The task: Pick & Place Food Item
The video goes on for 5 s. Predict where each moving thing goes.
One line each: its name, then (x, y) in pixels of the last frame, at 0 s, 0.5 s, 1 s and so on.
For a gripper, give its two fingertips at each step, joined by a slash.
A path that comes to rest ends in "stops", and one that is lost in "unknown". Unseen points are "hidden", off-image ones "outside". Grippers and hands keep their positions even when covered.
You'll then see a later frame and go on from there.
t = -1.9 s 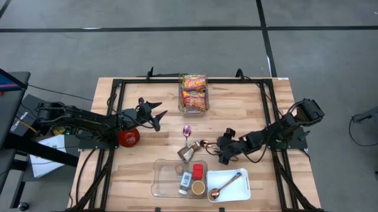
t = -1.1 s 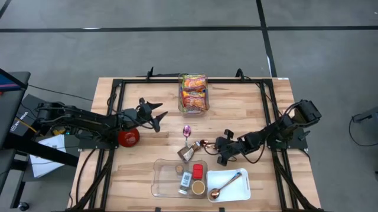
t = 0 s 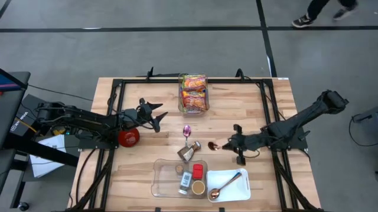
copper spoon: (225, 148) (227, 162) (228, 176) (229, 185) (228, 186) stops
robot's left gripper: (163, 104)/(168, 112) (163, 104)/(168, 112) (163, 104)/(168, 111) (164, 103)/(168, 110) (165, 103)/(169, 111) (165, 104)/(169, 112) (165, 105)/(169, 113) (166, 105)/(169, 113) (166, 105)/(169, 113) (166, 106)/(169, 114) (174, 122)/(175, 130)
robot's right gripper: (223, 147)/(223, 147) (225, 167)/(225, 167) (223, 184)/(223, 184) (227, 190)/(227, 190) (226, 192)/(226, 192) (224, 191)/(224, 191) (225, 189)/(225, 189) (225, 190)/(223, 188) (221, 186)/(219, 183) (216, 168)/(215, 165) (215, 149)/(215, 146)

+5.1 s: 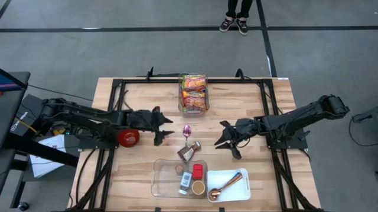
iridescent purple spoon: (187, 142) (187, 142) (187, 142) (187, 142) (187, 142) (186, 143) (185, 145) (184, 142) (182, 135) (191, 118) (194, 117)
robot's left gripper: (174, 122)/(175, 131) (180, 124)/(177, 131) (180, 123)/(181, 128) (181, 125)/(183, 129) (184, 126)/(186, 130) (186, 129)/(188, 132) (186, 130)/(187, 131) (187, 132)/(187, 132) (187, 120)/(187, 120) (189, 105)/(189, 105) (186, 102)/(186, 102)
robot's right gripper: (215, 148)/(215, 145) (216, 149)/(215, 146) (216, 150)/(215, 147) (218, 153)/(217, 150) (218, 153)/(217, 150) (218, 153)/(217, 150) (219, 154)/(218, 151) (219, 155)/(218, 152) (219, 154)/(218, 151) (210, 136)/(210, 132) (206, 123)/(207, 119)

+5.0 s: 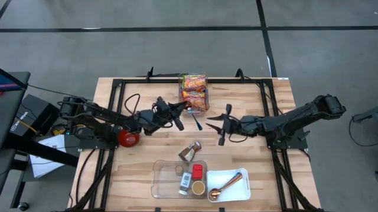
iridescent purple spoon: (194, 117) (197, 115) (198, 115) (199, 114) (205, 120) (213, 131) (221, 141) (225, 157) (226, 176) (226, 187) (226, 185)
robot's left gripper: (186, 102)/(186, 102) (189, 101)/(189, 101) (189, 101)/(189, 101) (190, 101)/(190, 101) (190, 102)/(191, 102) (183, 95)/(188, 99) (166, 94)/(171, 100) (163, 105)/(165, 111) (163, 106)/(165, 111) stops
robot's right gripper: (206, 123)/(207, 119) (196, 118)/(200, 108) (194, 113)/(199, 104) (195, 111)/(197, 108) (197, 109)/(197, 109) (206, 109)/(206, 109) (218, 133)/(218, 132) (224, 164)/(224, 164) (226, 185)/(226, 185) (227, 191)/(227, 191) (226, 188)/(226, 188)

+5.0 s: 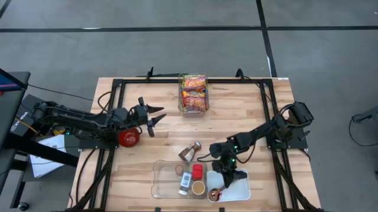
robot's left gripper: (164, 108)/(166, 114) (167, 110)/(169, 116) (167, 110)/(169, 116) (167, 110)/(169, 116) (168, 114)/(170, 119) stops
robot's right gripper: (226, 188)/(226, 188) (227, 187)/(227, 187) (226, 186)/(224, 185) (224, 181)/(221, 179) (214, 156)/(212, 153) (205, 145)/(204, 141) (202, 146)/(202, 143) (202, 146)/(202, 143) (199, 147)/(199, 144) stops

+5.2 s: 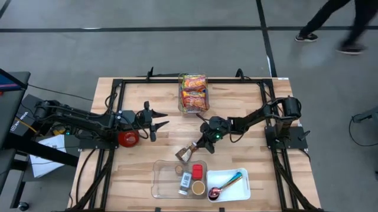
robot's left gripper: (168, 115)/(169, 121) (168, 116)/(169, 122) (168, 116)/(169, 122) (168, 116)/(169, 122) (167, 116)/(169, 122) (168, 118)/(169, 124) (168, 122)/(169, 128) (170, 126)/(170, 134) (173, 127)/(173, 137) stops
robot's right gripper: (196, 147)/(196, 144) (196, 147)/(196, 144) (196, 146)/(196, 144) (195, 147)/(195, 144) (194, 152)/(194, 152) (196, 150)/(196, 150) (199, 144)/(199, 144) (198, 144)/(198, 144) (199, 148)/(198, 141) (195, 147)/(193, 141) (194, 147)/(193, 141)

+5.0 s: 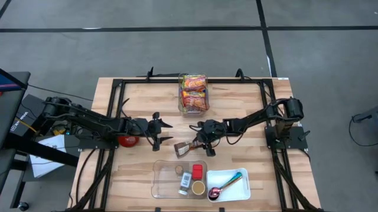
brown sauce tube: (185, 148) (186, 145) (187, 142) (188, 140) (185, 140) (182, 141) (181, 142) (179, 143) (176, 144) (173, 151) (170, 171)
robot's left gripper: (173, 127)/(173, 137) (173, 127)/(173, 137) (173, 128)/(173, 138) (174, 130)/(174, 139) (174, 135)/(173, 144) (174, 134)/(174, 143) (174, 140)/(174, 140) (173, 138)/(173, 138) (175, 138)/(175, 138) (171, 140)/(171, 140) (170, 168)/(170, 168)
robot's right gripper: (194, 147)/(193, 141) (193, 147)/(191, 143) (194, 144)/(194, 144) (197, 137)/(197, 137) (195, 137)/(195, 137) (191, 139)/(191, 139) (190, 140)/(190, 139) (193, 139)/(191, 132) (205, 135)/(206, 127) (211, 132)/(212, 125) (211, 131)/(212, 124)

